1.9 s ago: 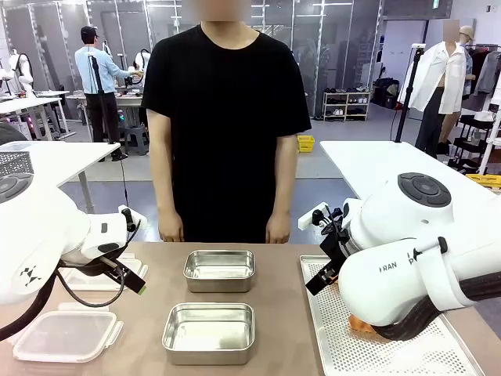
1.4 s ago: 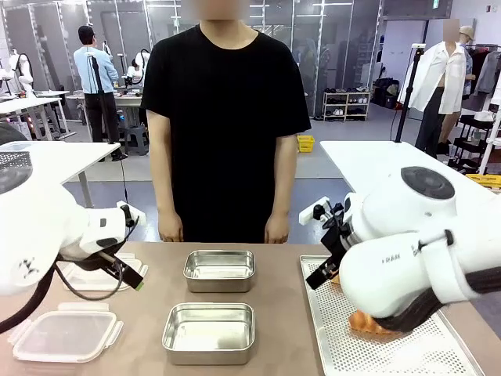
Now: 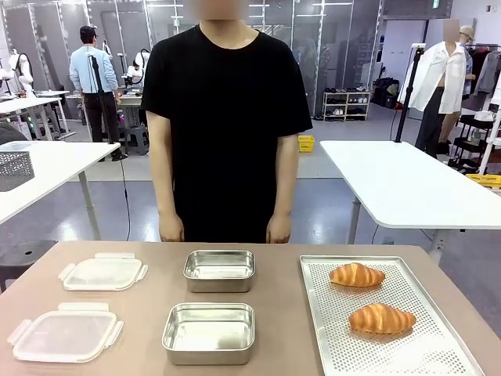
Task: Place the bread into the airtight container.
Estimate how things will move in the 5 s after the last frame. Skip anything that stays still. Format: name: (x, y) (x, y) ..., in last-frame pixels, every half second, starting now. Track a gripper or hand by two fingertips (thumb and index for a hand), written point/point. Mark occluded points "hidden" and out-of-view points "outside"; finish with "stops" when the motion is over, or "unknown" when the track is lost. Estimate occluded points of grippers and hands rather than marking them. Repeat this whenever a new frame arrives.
robot's right gripper: outside outside outside outside (459, 161)/(483, 193) (423, 235)/(446, 265) (406, 257)/(424, 289) (410, 253)/(427, 285) (395, 278)/(410, 307) (385, 287)/(395, 315) (377, 294)/(386, 322)

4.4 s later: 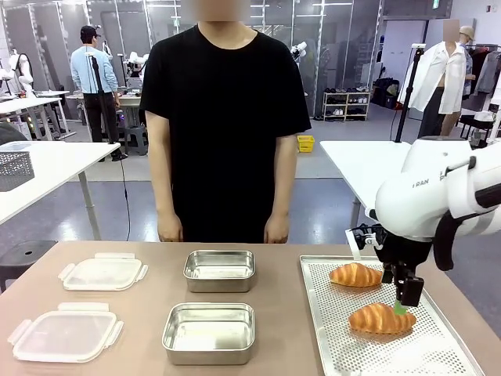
large croissant: (382, 319) (382, 319) (382, 319) (382, 318) (381, 312) (377, 289) (304, 292) (253, 301) (219, 313) (213, 316) (210, 323)
robot's right gripper: (387, 284)/(398, 313) (377, 293)/(386, 321) (376, 303)/(385, 330) (375, 314)/(383, 335) (375, 315)/(382, 331) (370, 289)/(377, 306) (305, 286)/(308, 303) (245, 304)/(244, 322) (221, 311)/(217, 329) (211, 311)/(205, 328) (213, 311)/(205, 336)

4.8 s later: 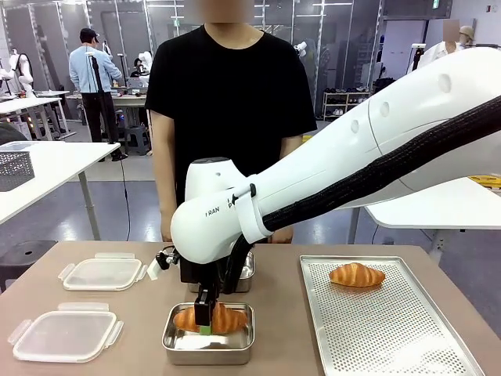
large croissant: (210, 319) (210, 330) stops
large clear plastic lid: (67, 334) (67, 334) (67, 334) (67, 334) (67, 334) (67, 334) (67, 334) (92, 311) (147, 277) (204, 282) (208, 327)
hand on the left: (184, 240)/(179, 248) (186, 240)/(181, 248) (188, 240)/(183, 248) (191, 240)/(186, 248) (194, 239)/(190, 246) (197, 237)/(192, 243) (165, 228)/(159, 236) (134, 240)/(122, 253) (137, 249)/(125, 268) (165, 277)/(159, 297) (165, 323)/(152, 338)
hand on the right: (269, 240)/(275, 248) (271, 240)/(276, 248) (273, 240)/(278, 248) (276, 240)/(280, 248) (281, 240)/(286, 248) (286, 240)/(291, 248) (285, 240)/(291, 248) (263, 224)/(266, 235) (242, 227)/(248, 238) (240, 277)/(257, 288) (246, 323)/(270, 331)
robot's right gripper: (213, 313)/(205, 335) (214, 308)/(204, 335) (214, 307)/(205, 335) (214, 307)/(205, 335) (214, 307)/(205, 335) (238, 260)/(224, 282) (323, 198)/(303, 212) (418, 156)/(385, 164) (495, 135)/(454, 141) outside/(475, 107) outside/(477, 106)

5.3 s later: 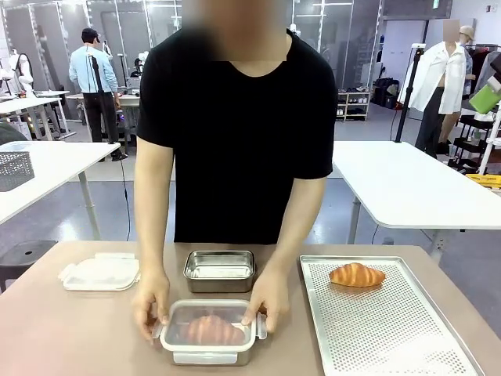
hand on the left: (165, 323)/(152, 341) (203, 297)/(201, 358) (208, 292)/(203, 344) (193, 272)/(187, 311) (172, 248)/(166, 274) (172, 239)/(167, 255) (185, 238)/(180, 250) (199, 237)/(194, 245) (205, 238)/(201, 244) (206, 238)/(202, 245) (192, 239)/(188, 245)
hand on the right: (246, 323)/(270, 331) (228, 297)/(197, 331) (214, 293)/(211, 340) (251, 262)/(252, 297) (300, 224)/(300, 242) (310, 216)/(310, 225) (294, 227)/(297, 235) (278, 238)/(283, 245) (284, 241)/(289, 247) (290, 241)/(296, 248) (277, 241)/(282, 248)
robot's right gripper: outside/(477, 106) outside/(477, 106) outside/(477, 106) outside/(477, 106) outside/(477, 106) outside/(477, 106) outside/(474, 115) (452, 141)/(438, 162) (402, 205)/(409, 228) (381, 236)/(389, 258) (383, 233)/(391, 255)

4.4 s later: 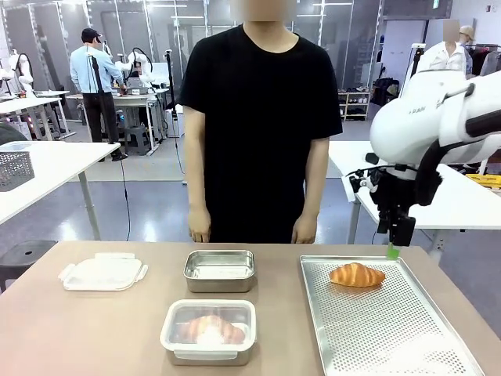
small croissant: (357, 275) (357, 275) (357, 275) (357, 275) (357, 275) (357, 275) (357, 275) (354, 270) (344, 251) (291, 242) (237, 246)
hand on the left: (209, 238)/(205, 244) (195, 239)/(191, 245) (181, 239)/(176, 246) stops
hand on the right: (293, 241)/(298, 248) (279, 241)/(285, 248) (266, 240)/(272, 248) stops
robot's right gripper: (382, 234)/(390, 256) (382, 233)/(391, 255) (376, 243)/(386, 264) (355, 256)/(364, 276) (353, 258)/(359, 278) (354, 261)/(358, 282) (354, 270)/(357, 286) (354, 272)/(357, 284) (347, 255)/(348, 264) (296, 245)/(294, 252) (239, 248)/(234, 256)

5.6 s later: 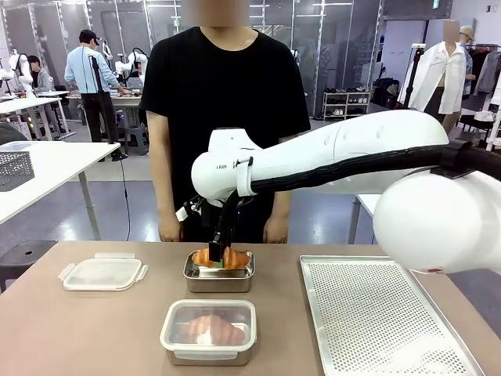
small croissant: (221, 258) (221, 258) (222, 267) (223, 269) stops
small clear plastic lid: (103, 273) (103, 273) (103, 273) (103, 273) (103, 273) (103, 273) (103, 273) (120, 258) (171, 230) (203, 228) (211, 246)
hand on the left: (181, 238)/(176, 245) (180, 238)/(175, 245) (179, 238)/(174, 245) (170, 238)/(165, 245) (161, 238)/(156, 245) (155, 238)/(151, 245) (136, 231)/(131, 244) (135, 231)/(127, 241) (168, 218)/(159, 230) (188, 221)/(177, 236) (190, 242)/(177, 256)
hand on the right: (265, 240)/(270, 248) (264, 240)/(269, 248) (261, 240)/(267, 247) (254, 239)/(260, 246) (247, 239)/(253, 246) (242, 239)/(248, 246) (242, 238)/(248, 246) (234, 239)/(241, 244) (222, 223)/(228, 230) (224, 226)/(231, 235) (234, 248)/(243, 258)
robot's right gripper: (224, 261)/(219, 269) (227, 255)/(216, 269) (227, 253)/(216, 268) (227, 252)/(217, 267) (227, 252)/(217, 267) (227, 252)/(217, 267) (255, 227)/(244, 240) (335, 177)/(316, 185) (423, 126)/(390, 133) (479, 85)/(433, 91) (475, 102)/(432, 104)

